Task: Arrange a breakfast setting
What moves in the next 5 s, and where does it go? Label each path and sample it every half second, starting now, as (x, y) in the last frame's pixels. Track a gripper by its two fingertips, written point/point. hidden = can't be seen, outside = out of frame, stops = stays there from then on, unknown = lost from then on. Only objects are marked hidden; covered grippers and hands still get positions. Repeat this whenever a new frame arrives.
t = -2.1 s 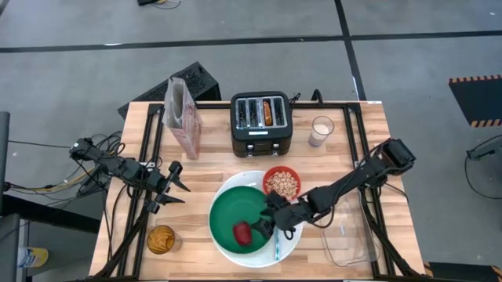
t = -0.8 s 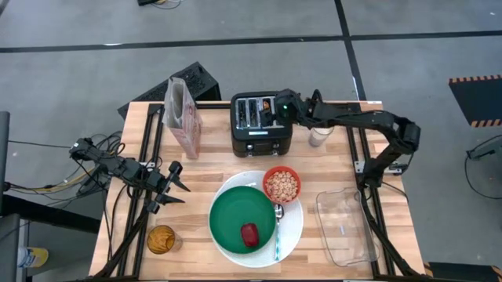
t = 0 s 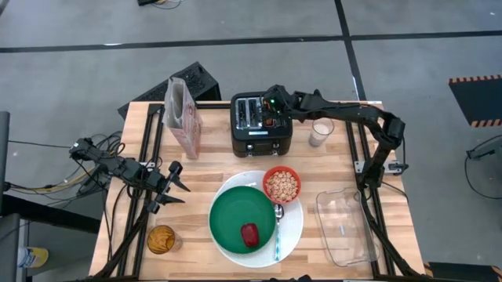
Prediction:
toasted bagel half: (267, 114) (268, 114) (268, 114) (268, 114) (268, 114) (267, 114) (268, 114) (268, 113) (269, 113) (265, 122) (258, 135)
robot's right gripper: (261, 110)/(272, 107) (264, 109)/(269, 108) (267, 106)/(269, 106) (267, 101)/(270, 101) (268, 105)/(271, 105) (264, 111)/(267, 110) (263, 100)/(266, 100) (265, 97)/(268, 97) (268, 97)/(271, 96) (268, 101)/(271, 100) (259, 126)/(261, 124)

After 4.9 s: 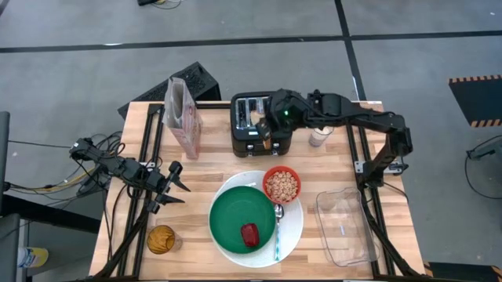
toasted bagel half: (262, 130) (244, 156) (229, 181) (222, 199) (222, 203) (221, 199) (221, 195) (230, 181) (240, 175) (234, 189) (233, 201)
robot's right gripper: (261, 120)/(263, 118) (247, 149)/(249, 147) (235, 178)/(237, 176) (224, 194)/(226, 191) (226, 202)/(228, 199) (222, 201)/(223, 198) (222, 195)/(223, 192) (235, 173)/(236, 170) (249, 170)/(250, 167) (242, 187)/(242, 185) (238, 200)/(237, 198)

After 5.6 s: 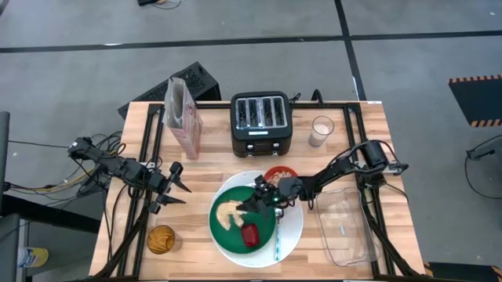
toasted bagel half: (231, 214) (232, 210) (234, 210) (236, 209) (241, 205) stops
robot's right gripper: (236, 208)/(236, 207) (236, 206)/(236, 204) (236, 204)/(237, 203) (236, 204)/(237, 202) (234, 197)/(234, 195) (236, 183)/(234, 182) (248, 158)/(246, 155) (270, 148)/(273, 144) (288, 154)/(292, 150) (304, 152)/(307, 146) (328, 154)/(327, 146)

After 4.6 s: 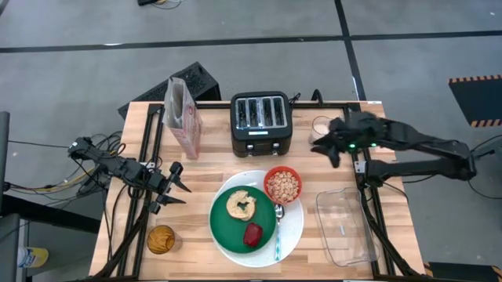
robot's right gripper: (310, 150)/(312, 144) (331, 156)/(329, 148) (332, 170)/(329, 162) (322, 176)/(319, 168) (318, 178)/(315, 171) stops

